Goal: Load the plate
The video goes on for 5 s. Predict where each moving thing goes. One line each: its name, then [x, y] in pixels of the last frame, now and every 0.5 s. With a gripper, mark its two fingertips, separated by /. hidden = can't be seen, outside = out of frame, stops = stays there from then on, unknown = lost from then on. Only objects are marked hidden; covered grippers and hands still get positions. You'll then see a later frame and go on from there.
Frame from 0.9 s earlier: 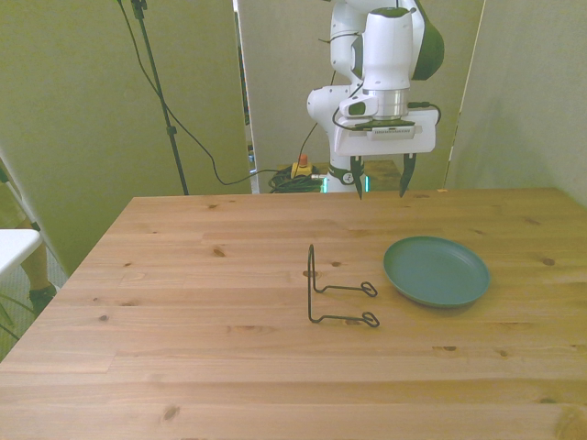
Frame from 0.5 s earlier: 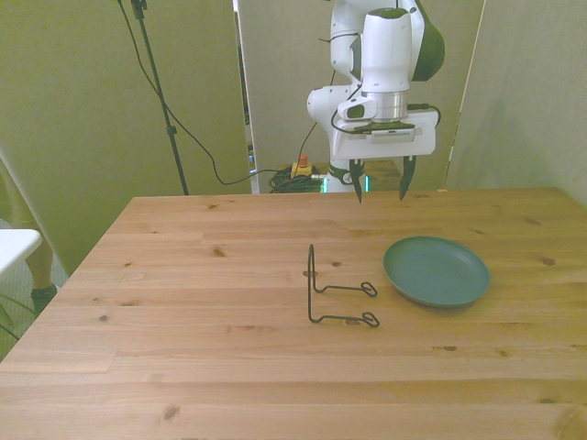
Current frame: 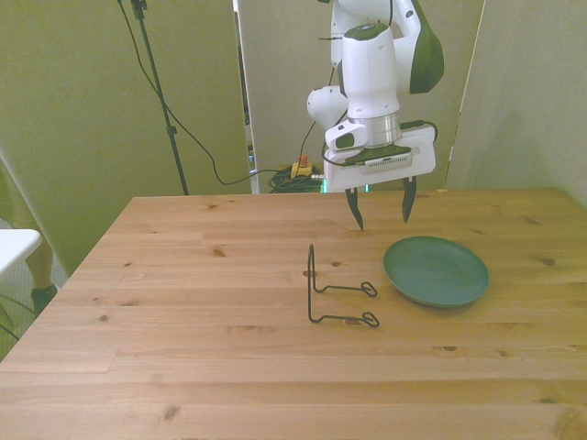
teal plate: [437, 271] [437, 271] [437, 271] [437, 271] [440, 270] [438, 264] [419, 251] [381, 229] [345, 221] [332, 233] [328, 246]
robot gripper: [362, 230]/[405, 222] [360, 262]/[403, 247] [363, 274]/[400, 259] [376, 280]/[399, 269] [390, 282]/[400, 277] [393, 270]/[398, 266] [377, 239]/[382, 235] [344, 195]/[350, 194] [314, 171]/[320, 172] [309, 179]/[314, 182] [309, 191]/[315, 194]

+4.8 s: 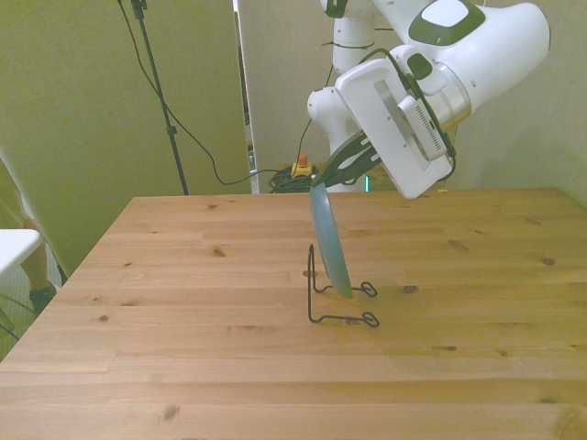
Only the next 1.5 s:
teal plate: [330, 240] [325, 255] [327, 261] [332, 265]
robot gripper: [311, 185]/[316, 188] [307, 200]/[313, 203] [306, 207]/[315, 213] [305, 212]/[318, 222]

